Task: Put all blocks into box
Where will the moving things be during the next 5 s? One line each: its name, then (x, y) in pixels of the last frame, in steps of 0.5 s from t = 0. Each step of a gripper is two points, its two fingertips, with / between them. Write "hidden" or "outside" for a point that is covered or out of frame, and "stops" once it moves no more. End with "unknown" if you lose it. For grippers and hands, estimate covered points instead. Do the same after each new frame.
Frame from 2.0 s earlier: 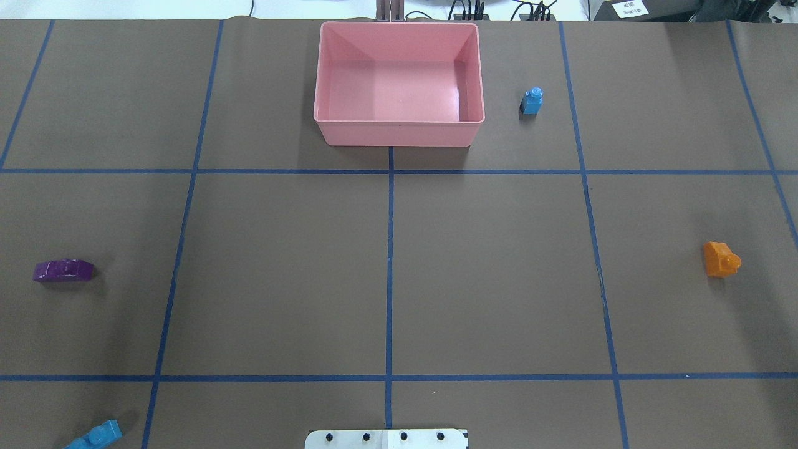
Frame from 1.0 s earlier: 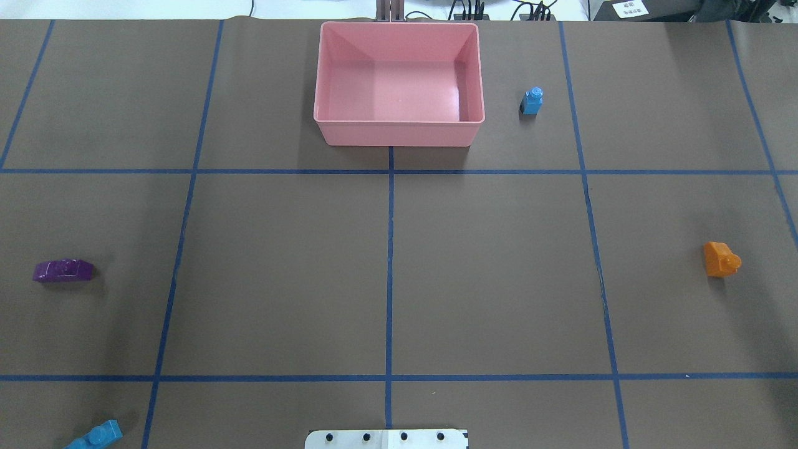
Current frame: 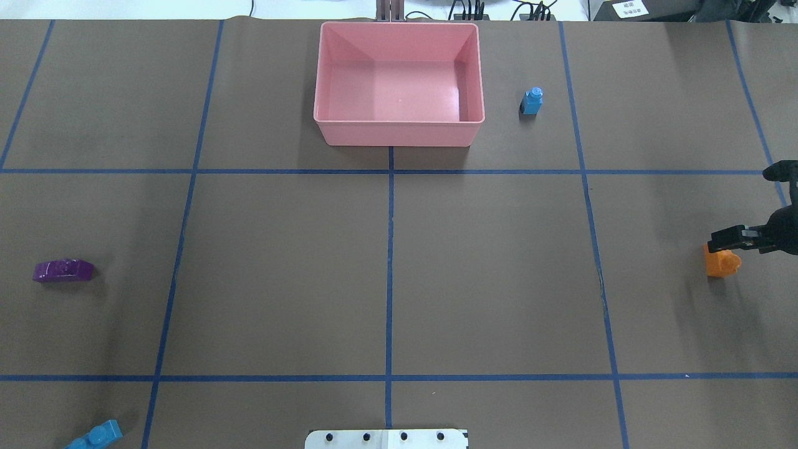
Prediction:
orange block: (721, 259) (721, 259) (721, 259) (677, 218) (616, 159) (555, 102) (495, 45) (443, 51) (434, 83) (434, 94) (434, 94)
robot's right gripper: (714, 246)/(762, 247) (700, 252)/(742, 253) (707, 257)/(738, 258) (696, 247)/(713, 248) (622, 171)/(638, 171) (531, 86)/(548, 87) (467, 37)/(484, 39) (430, 56)/(447, 56) (423, 62)/(454, 61) (420, 49)/(464, 48) (445, 35)/(491, 37)

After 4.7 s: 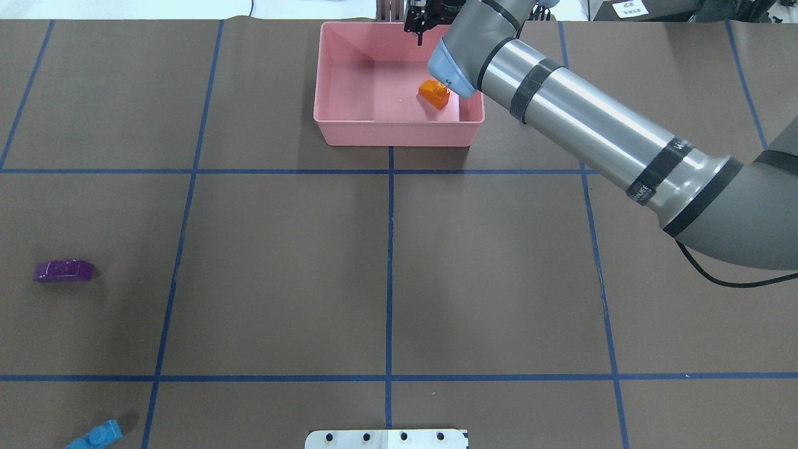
purple block: (64, 271) (64, 271) (64, 271) (64, 271) (64, 271) (64, 271) (64, 271) (68, 267) (77, 259) (124, 223) (190, 172)
robot's left gripper: outside outside outside/(9, 211) (25, 222)/(45, 257) (29, 237)/(42, 277) (38, 248)/(48, 289) (51, 251)/(60, 290) (68, 261)/(72, 278) (81, 248)/(86, 263) (109, 214)/(120, 224) (179, 166)/(194, 167)
robot's right gripper: (424, 42)/(469, 42) (470, 35)/(518, 36) (544, 47)/(595, 46) (665, 87)/(720, 81) (735, 118)/(793, 111) (741, 121)/outside (740, 122)/outside (740, 122)/outside (739, 122)/(797, 115) (729, 114)/(784, 107) (702, 88)/(755, 81)

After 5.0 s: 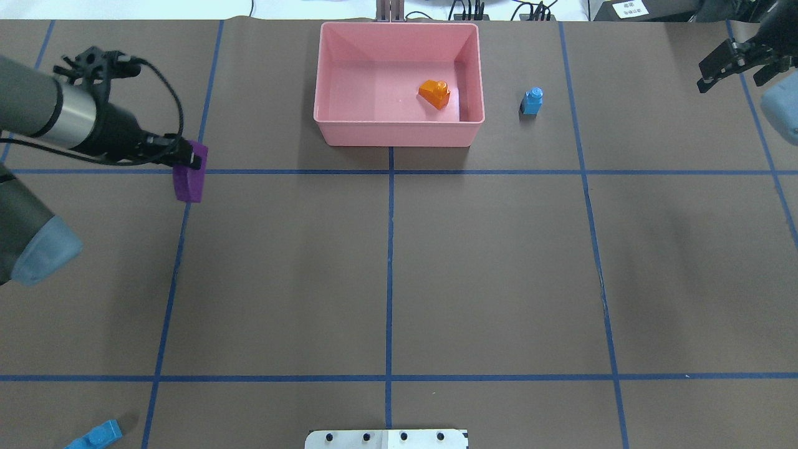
purple block: (190, 172) (270, 112) (332, 79) (349, 106) stops
small blue block: (531, 102) (531, 102) (531, 102) (531, 102) (531, 102) (531, 102) (531, 102) (536, 96) (535, 59) (517, 24) (488, 28)
robot's left gripper: (179, 166)/(194, 167) (274, 93)/(292, 89) (324, 62)/(342, 58) (335, 78)/(356, 75) (313, 71)/(360, 68) (253, 72)/(299, 73) (247, 74)/(293, 74) (247, 75)/(293, 76) stops
robot's right gripper: (702, 88)/(755, 81) (672, 74)/(722, 67) (658, 80)/(707, 73) (623, 89)/(668, 83) (576, 89)/(619, 86) (532, 86)/(575, 84) (515, 96)/(555, 94) (525, 102)/(541, 101) (538, 60)/(554, 60) (494, 19)/(511, 22) (462, 31)/(480, 34)

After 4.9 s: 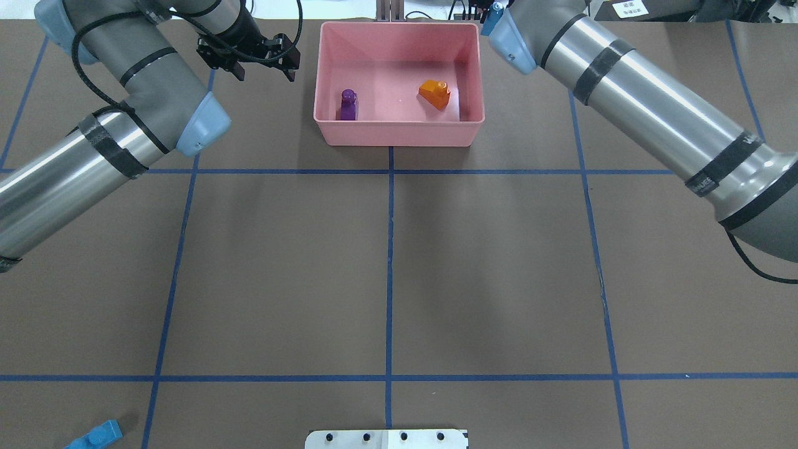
small blue block: (493, 21) (477, 45) (462, 69) (458, 76) stops
long blue block: (94, 438) (94, 438) (94, 438) (94, 438) (94, 438) (94, 438) (94, 438) (94, 438) (96, 439) (106, 437) (140, 385)
robot's left gripper: (244, 77)/(290, 78) (239, 83)/(285, 82) (204, 110)/(251, 109) (127, 169)/(174, 177) (127, 241)/(171, 256) (108, 323)/(149, 350) (86, 384)/(122, 421) (73, 417)/outside (78, 429)/outside (94, 436)/outside (131, 394)/(148, 404)
robot's right gripper: (465, 29)/(481, 32) (456, 25)/(494, 31) (463, 11)/(511, 20) (517, 27)/(570, 31) (606, 85)/(664, 85) (683, 143)/(746, 139) (741, 187)/outside (765, 207)/outside (788, 225)/outside outside outside

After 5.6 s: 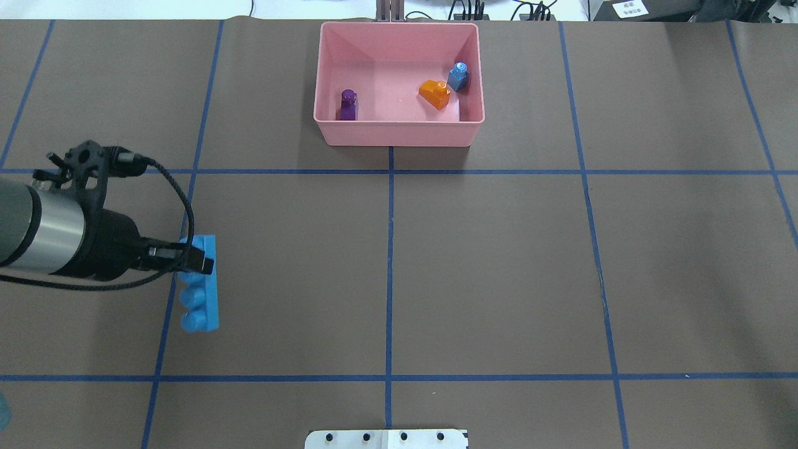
long blue block: (199, 283) (260, 192) (321, 101) (375, 23) (382, 64) (378, 91) stops
robot's left gripper: (192, 267)/(211, 268) (240, 146)/(260, 142) (317, 44)/(336, 35) (357, 9)/(376, 1) (362, 17)/(381, 10) (335, 46)/(384, 40) (209, 70)/(263, 79) (14, 111)/(64, 133) outside outside outside

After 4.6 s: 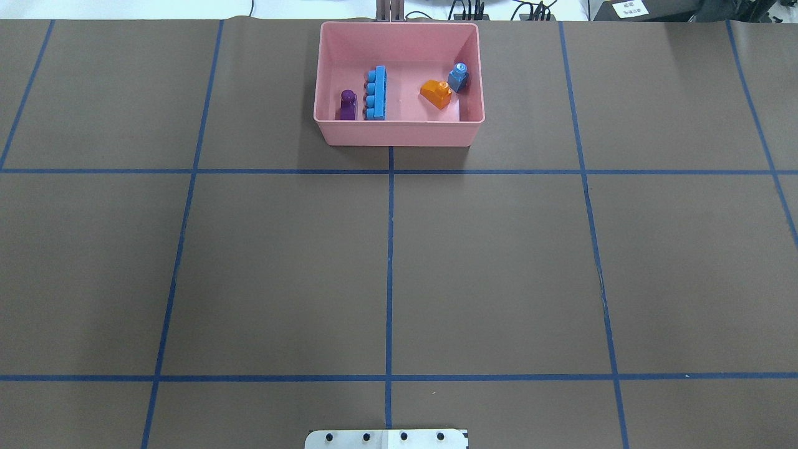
green block: hidden hidden hidden hidden hidden hidden hidden hidden (797, 97) (709, 74) (585, 41)
robot's right gripper: outside outside outside outside outside outside outside outside outside (705, 65)/(726, 62) (570, 25)/(590, 25)

